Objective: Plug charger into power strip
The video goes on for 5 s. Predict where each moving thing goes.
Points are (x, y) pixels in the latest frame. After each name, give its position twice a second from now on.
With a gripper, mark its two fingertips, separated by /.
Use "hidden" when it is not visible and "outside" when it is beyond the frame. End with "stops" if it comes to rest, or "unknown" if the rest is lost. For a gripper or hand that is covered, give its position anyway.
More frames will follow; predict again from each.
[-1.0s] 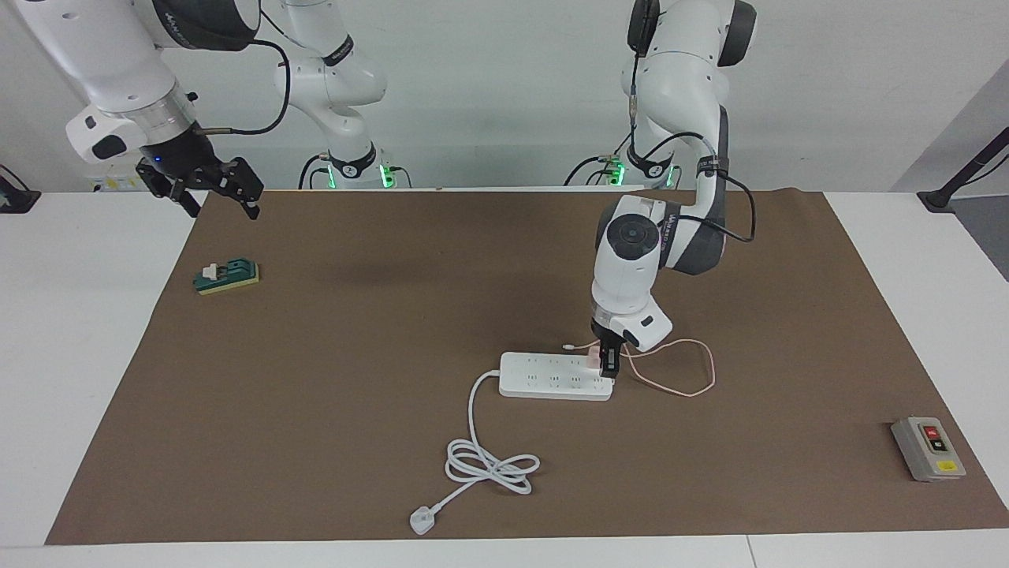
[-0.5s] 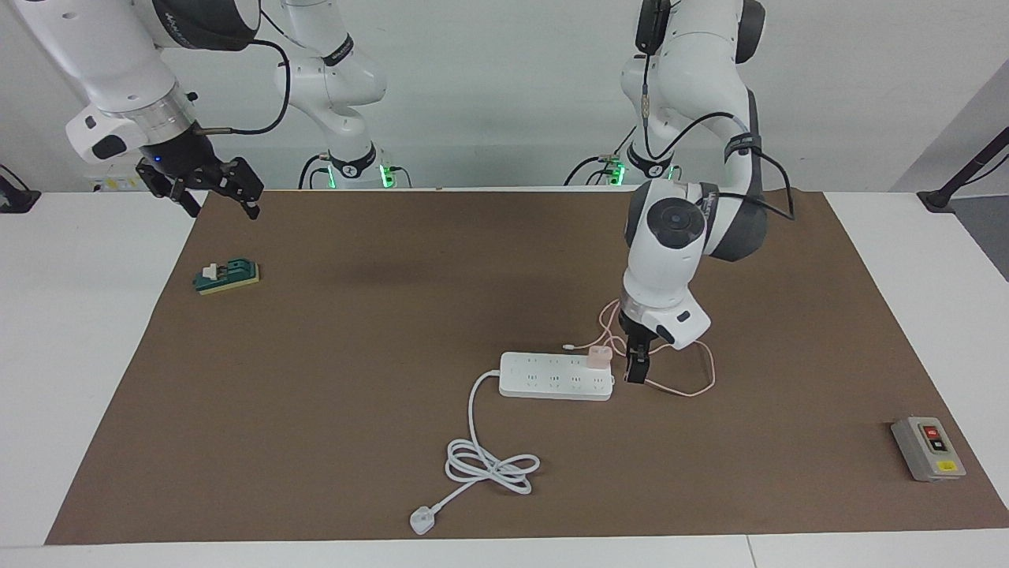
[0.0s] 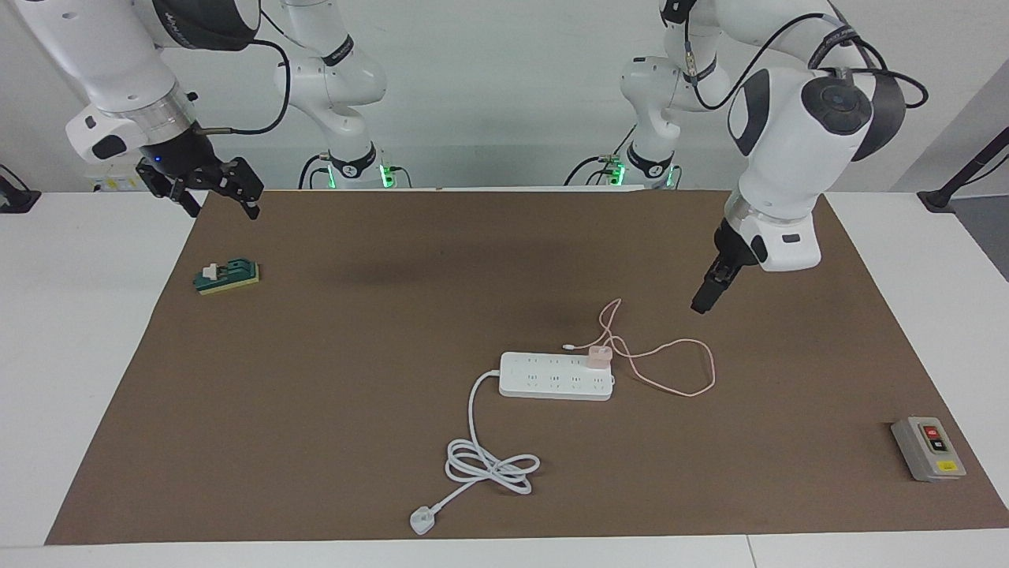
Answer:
robot's left gripper: (700, 307)/(722, 272) (765, 251)/(814, 236) (807, 215)/(860, 204) (801, 210)/(851, 200) (758, 209)/(806, 205) (746, 220)/(795, 218) (755, 238)/(800, 235) (759, 242)/(808, 240) stops

